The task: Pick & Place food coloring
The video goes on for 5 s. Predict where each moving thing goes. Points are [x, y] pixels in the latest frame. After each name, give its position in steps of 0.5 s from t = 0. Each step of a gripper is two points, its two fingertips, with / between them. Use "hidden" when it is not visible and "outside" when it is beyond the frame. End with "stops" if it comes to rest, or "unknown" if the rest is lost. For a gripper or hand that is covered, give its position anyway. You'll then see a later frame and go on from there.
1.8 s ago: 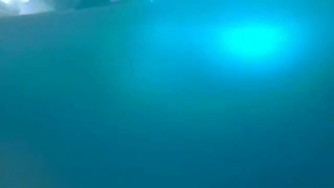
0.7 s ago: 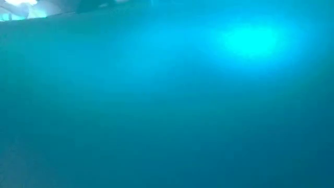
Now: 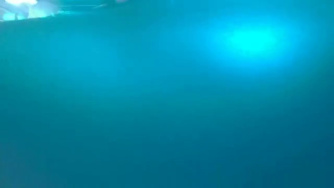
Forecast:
robot's left gripper: [146, 71]/[140, 74] [149, 93]/[143, 96] [152, 105]/[146, 108] [147, 112]/[142, 115] [149, 116]/[143, 119] [146, 115]/[144, 116] [143, 78]/[138, 79] [96, 57]/[85, 57] [82, 85]/[70, 86] [89, 103]/[78, 105] [88, 103]/[77, 105]

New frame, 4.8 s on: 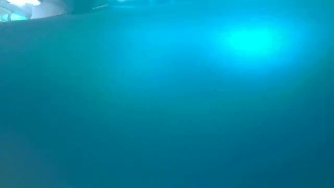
robot's left gripper: [88, 103]/[78, 105] [91, 103]/[73, 106] [107, 65]/[90, 66] [142, 51]/[137, 54] [145, 67]/[143, 68] [149, 78]/[147, 79] [148, 80]/[145, 80] [150, 90]/[147, 90] [148, 92]/[145, 93] [148, 92]/[146, 92] [149, 86]/[147, 86]

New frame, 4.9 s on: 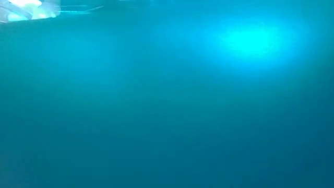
robot's left gripper: [148, 90]/[146, 90] [146, 68]/[142, 68] [136, 56]/[129, 56] [128, 78]/[120, 79] [128, 83]/[120, 84] [131, 87]/[123, 88] [126, 90]/[118, 91] [134, 79]/[127, 81] [152, 72]/[147, 72] [157, 75]/[153, 74] [152, 82]/[149, 81]

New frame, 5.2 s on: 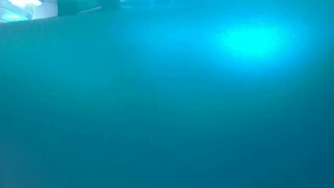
robot's left gripper: [151, 82]/[148, 81] [151, 83]/[146, 81] [149, 76]/[142, 75] [139, 68]/[128, 67] [147, 73]/[135, 74] [149, 79]/[137, 80] [152, 87]/[140, 89] [152, 86]/[147, 88] [154, 59]/[148, 60] [131, 8]/[117, 7] [136, 23]/[120, 23]

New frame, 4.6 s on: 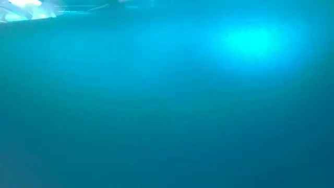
teal plastic bin: [168, 97] [168, 97] [168, 97] [168, 97] [168, 97] [168, 97] [168, 97] [168, 97] [161, 97] [152, 96] [141, 96]
robot's left gripper: outside [146, 26]/[130, 26] [151, 48]/[133, 46] [157, 62]/[140, 61] [159, 61]/[141, 59] [155, 42]/[129, 39] [100, 34]/[66, 26] [76, 65]/[60, 61] [60, 80]/[60, 80] [45, 107]/[45, 107] [30, 115]/[30, 115]

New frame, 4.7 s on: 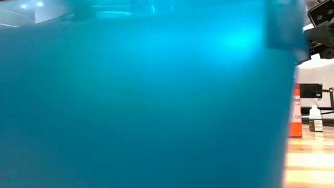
teal plastic bin: [149, 96] [135, 95] [122, 95] [111, 94] stops
robot's left gripper: [39, 114]/[39, 114] [28, 109]/[28, 109] [28, 80]/[28, 80] [128, 50]/[128, 50] [161, 65]/[160, 66] [174, 76]/[172, 78] [176, 86]/[172, 88] [179, 88]/[176, 90] [182, 96]/[178, 98] [179, 99]/[177, 100] [181, 86]/[178, 89]

